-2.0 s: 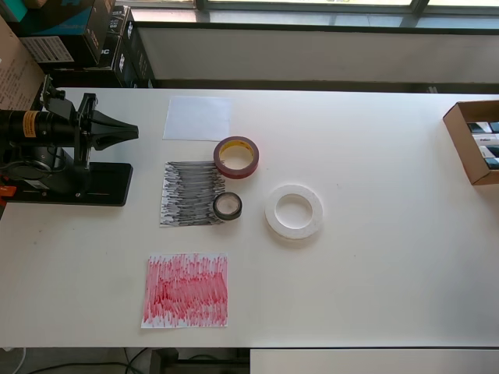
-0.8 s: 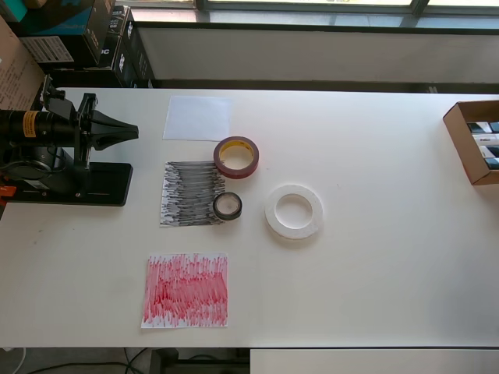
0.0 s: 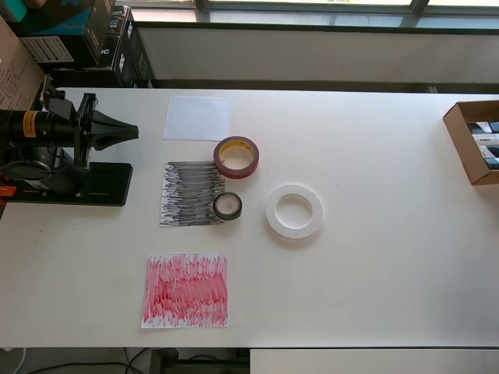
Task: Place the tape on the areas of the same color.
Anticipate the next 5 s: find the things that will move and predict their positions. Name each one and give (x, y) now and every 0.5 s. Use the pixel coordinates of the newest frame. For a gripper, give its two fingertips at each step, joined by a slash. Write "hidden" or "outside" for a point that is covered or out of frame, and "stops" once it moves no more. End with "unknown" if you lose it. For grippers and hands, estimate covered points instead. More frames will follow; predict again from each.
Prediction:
robot's right gripper: (137, 131)/(137, 131) (137, 131)/(137, 131) (135, 127)/(135, 127) (126, 72)/(126, 72) (193, 29)/(193, 29) (238, 61)/(238, 61) (246, 116)/(246, 116) (240, 146)/(240, 146) (231, 162)/(232, 163) (233, 160)/(235, 167) (237, 162)/(237, 171)

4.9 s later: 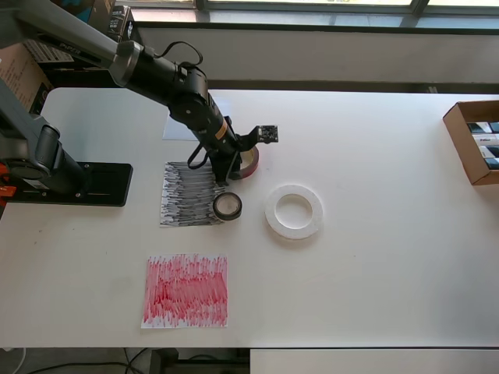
red tape roll: (236, 157) (236, 157) (236, 157) (236, 158) (234, 159) (233, 160) (237, 157) (235, 158) (219, 183) (181, 232) (182, 268)
robot's right gripper: (237, 163)/(238, 172) (234, 165)/(234, 176) (235, 167)/(236, 178) (235, 164)/(236, 175) (234, 170)/(234, 180) (234, 173)/(234, 177) (244, 166)/(244, 169) (233, 172)/(233, 176) (210, 199)/(208, 204) (170, 247)/(168, 252) (165, 288)/(162, 293)

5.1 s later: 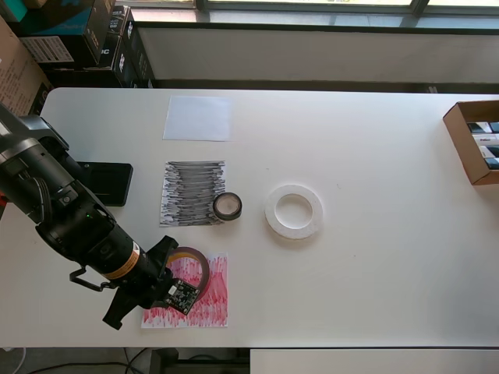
red tape roll: (182, 275) (183, 277) (184, 279) (183, 280) (186, 287) stops
robot's right gripper: (170, 294)/(167, 300) (176, 299)/(173, 304) (176, 299)/(173, 304) (177, 296)/(175, 301) (178, 306)/(175, 311) (179, 303)/(174, 314) (186, 303)/(179, 318) (241, 301)/(236, 318) (249, 212)/(246, 226) (230, 198)/(229, 209) (237, 207)/(237, 218)

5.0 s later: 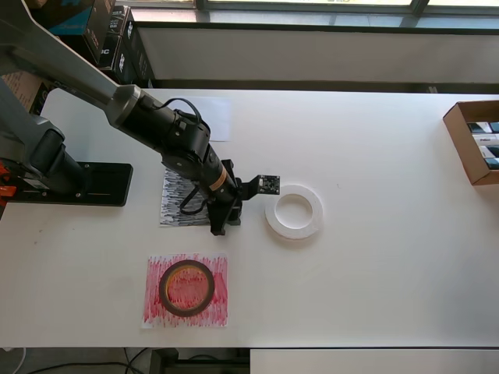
small black tape roll: (228, 206) (228, 206) (227, 206) (225, 208) (224, 209) (223, 210) (227, 204) (225, 183) (194, 183) (190, 187) (191, 188)
robot's right gripper: (237, 207)/(237, 218) (233, 206)/(233, 218) (222, 208)/(221, 219) (222, 208)/(221, 219) (220, 212)/(219, 223) (221, 219)/(221, 223) (227, 213)/(227, 216) (228, 186)/(228, 189) (188, 190)/(188, 193) stops

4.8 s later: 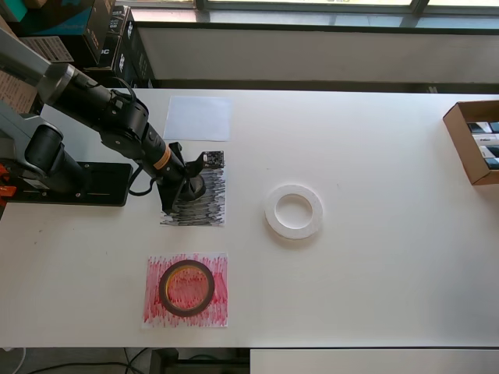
robot's right gripper: (191, 192)/(191, 195) (190, 190)/(190, 200) (202, 183)/(202, 198) (239, 182)/(238, 198) (269, 189)/(267, 205) (281, 194)/(277, 207) (286, 210)/(282, 224) (298, 216)/(294, 230) (299, 206)/(300, 220) (296, 203)/(303, 215) (288, 206)/(299, 215)

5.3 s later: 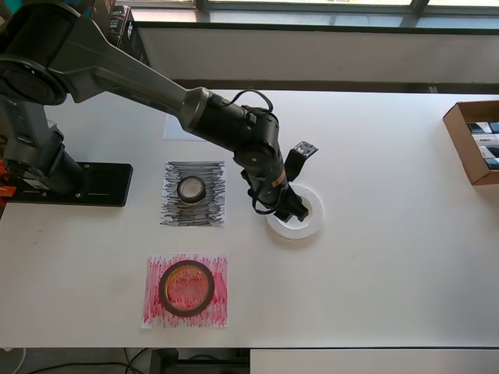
white tape roll: (294, 212) (294, 212) (294, 212) (294, 212) (294, 212) (294, 212) (293, 213) (292, 217) (293, 217) (295, 197) (292, 158)
robot's right gripper: (274, 203)/(285, 211) (270, 199)/(281, 206) (269, 194)/(281, 200) (269, 196)/(281, 202) (270, 198)/(282, 204) (268, 199)/(279, 205) (266, 196)/(278, 202) (270, 201)/(276, 204) (271, 202)/(277, 205) (276, 182)/(282, 185) (262, 134)/(269, 136)

